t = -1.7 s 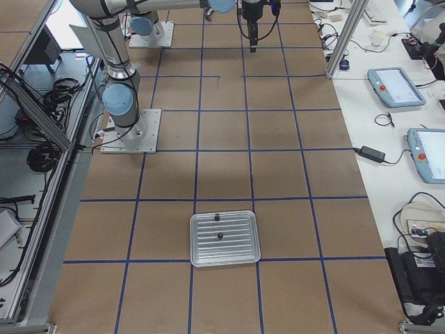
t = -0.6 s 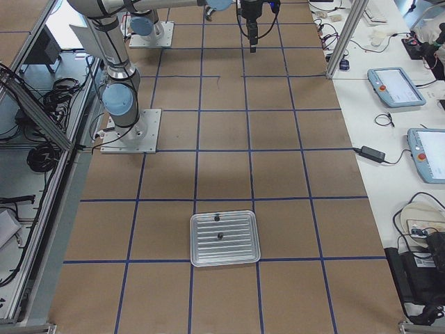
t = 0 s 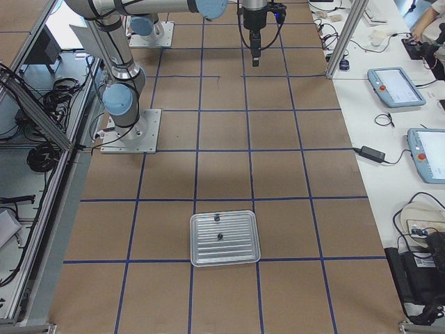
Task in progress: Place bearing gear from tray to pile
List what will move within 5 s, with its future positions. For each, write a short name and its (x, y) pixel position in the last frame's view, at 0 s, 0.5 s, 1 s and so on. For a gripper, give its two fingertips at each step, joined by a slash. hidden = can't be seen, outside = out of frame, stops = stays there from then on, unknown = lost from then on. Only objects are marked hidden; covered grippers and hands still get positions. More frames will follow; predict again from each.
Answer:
small black bearing gear: (220, 237) (220, 237) (220, 237) (220, 237) (221, 239) (223, 244) (226, 250) (230, 242) (234, 233) (236, 170) (238, 108)
robot's right gripper: (254, 55)/(256, 67) (248, 100)/(252, 116) (237, 157)/(244, 178) (228, 209)/(235, 231) (223, 222)/(229, 243) (221, 226)/(227, 245) (221, 230)/(225, 243) (221, 234)/(222, 240) (228, 222)/(230, 228) (240, 158)/(241, 164) (242, 91)/(242, 95)

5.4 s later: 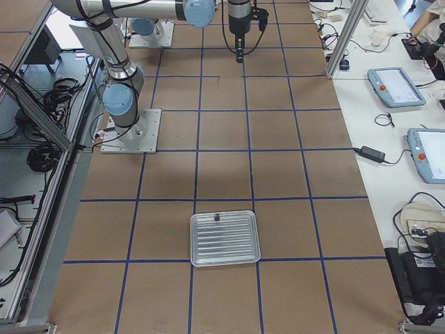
small black bearing gear: (239, 62) (240, 51) (239, 55) (238, 67) (238, 68) (238, 68) (238, 68) (238, 68) (239, 68) (240, 68) (244, 49)
robot's left gripper: outside outside outside outside/(244, 2) (242, 8)/(243, 18) (243, 38)/(242, 48) (242, 51)/(241, 61) (243, 58)/(241, 68) (243, 61)/(242, 69) (242, 65)/(241, 68) (245, 58)/(245, 61)
robot's right gripper: (241, 59)/(241, 63) (241, 43)/(241, 47) (241, 50)/(242, 54) (245, 46)/(248, 57) (259, 43)/(261, 57) (259, 64)/(263, 80) (252, 120)/(262, 138) (238, 174)/(255, 190) (223, 198)/(239, 214) (214, 204)/(235, 212) (207, 217)/(229, 221)

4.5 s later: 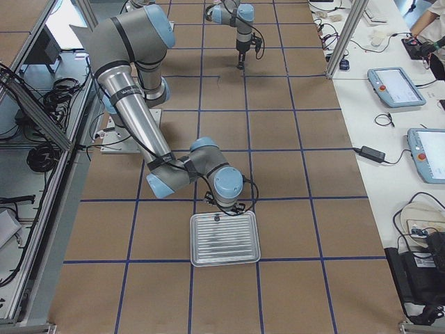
small black bearing gear: (240, 68) (244, 48) (248, 28) hidden hidden hidden (229, 8) hidden hidden hidden hidden
small black bearing gear: (217, 218) hidden hidden hidden hidden hidden (239, 129) (239, 92) (238, 52) (236, 40) (236, 44)
robot's left gripper: (242, 65)/(241, 68) (245, 57)/(245, 59) (253, 30)/(252, 33) (248, 8)/(248, 10) outside outside (230, 5)/(230, 6) (231, 8)/(231, 9) (231, 6)/(231, 10) (233, 2)/(232, 8) outside
robot's right gripper: (213, 205)/(234, 213) (207, 218)/(229, 221) (206, 217)/(225, 220) (210, 219)/(222, 221) (216, 217)/(222, 218) (225, 197)/(231, 197) (237, 134)/(243, 135) (238, 71)/(243, 73) (236, 43)/(239, 46) (234, 37)/(236, 39) (234, 36)/(238, 40)

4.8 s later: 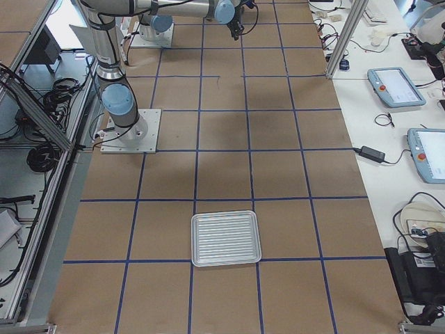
small black bearing gear: (236, 38) (236, 53) (236, 67) (236, 78) (236, 78) (236, 78) (236, 78) (236, 78) (236, 77) hidden hidden
robot's left gripper: outside/(235, 0) outside outside (252, 12)/(251, 21) (244, 41)/(243, 49) (241, 57)/(241, 66) (238, 68)/(238, 78) (236, 74)/(236, 80) (238, 73)/(238, 75) (249, 44)/(249, 45) (243, 7)/(243, 8)
robot's right gripper: (234, 37)/(237, 39) (235, 33)/(243, 42) (244, 26)/(253, 38) (249, 27)/(258, 39) (252, 32)/(260, 45) (258, 37)/(263, 50) (256, 41)/(261, 54) stops

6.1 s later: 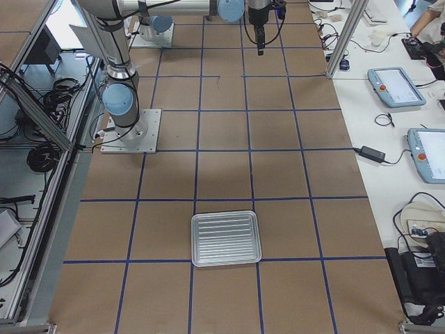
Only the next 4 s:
robot's left gripper: (230, 8)/(230, 8) (228, 7)/(228, 8) (227, 6)/(227, 8) (229, 1)/(228, 6) outside outside outside outside outside

